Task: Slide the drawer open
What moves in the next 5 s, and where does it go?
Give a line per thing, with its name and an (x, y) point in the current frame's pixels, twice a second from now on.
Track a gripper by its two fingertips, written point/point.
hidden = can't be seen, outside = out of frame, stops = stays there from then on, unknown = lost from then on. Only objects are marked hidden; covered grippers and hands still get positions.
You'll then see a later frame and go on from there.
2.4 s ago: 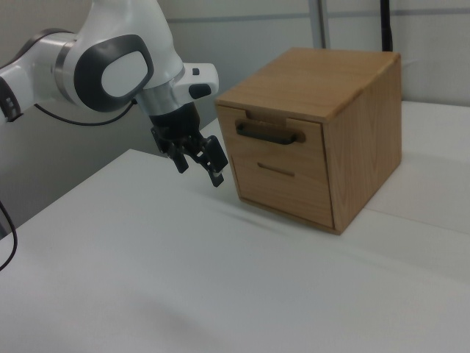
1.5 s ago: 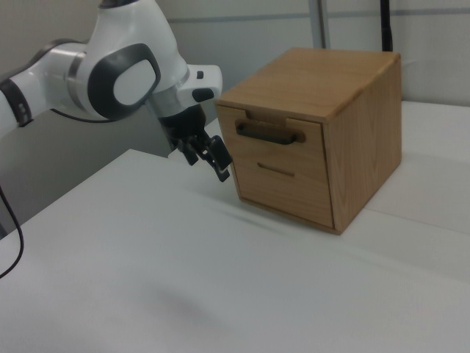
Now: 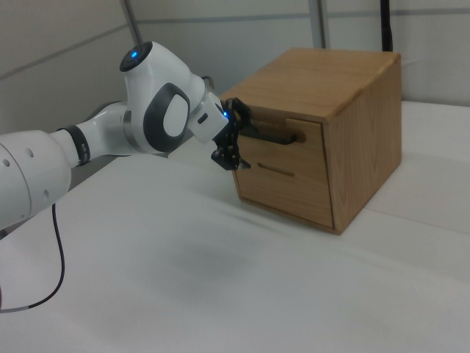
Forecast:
wooden drawer with black handle: (297, 122) (297, 122) (297, 122) (297, 122) (293, 126) (287, 131) (280, 138) (269, 148) (260, 157) (252, 165) (245, 172)
gripper: (248, 166)/(256, 134) (254, 160)/(260, 128) (264, 157)/(268, 133) (265, 145)/(265, 138) (264, 145)/(265, 138) (256, 152)/(258, 144) (244, 163)/(245, 155) (230, 175)/(231, 167) (217, 187)/(219, 179) (208, 196)/(210, 188) (199, 206)/(201, 197)

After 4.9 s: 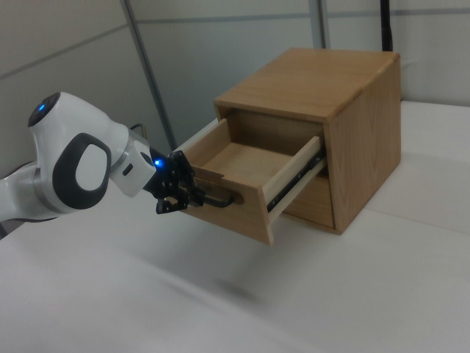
gripper: (201, 204)/(203, 195) (197, 208)/(199, 199) (194, 216)/(198, 200) (186, 226)/(192, 189) (182, 223)/(185, 186) (159, 223)/(147, 196) (153, 225)/(123, 214) (176, 220)/(144, 210) (187, 218)/(154, 209) (190, 217)/(157, 209) (192, 212)/(159, 204)

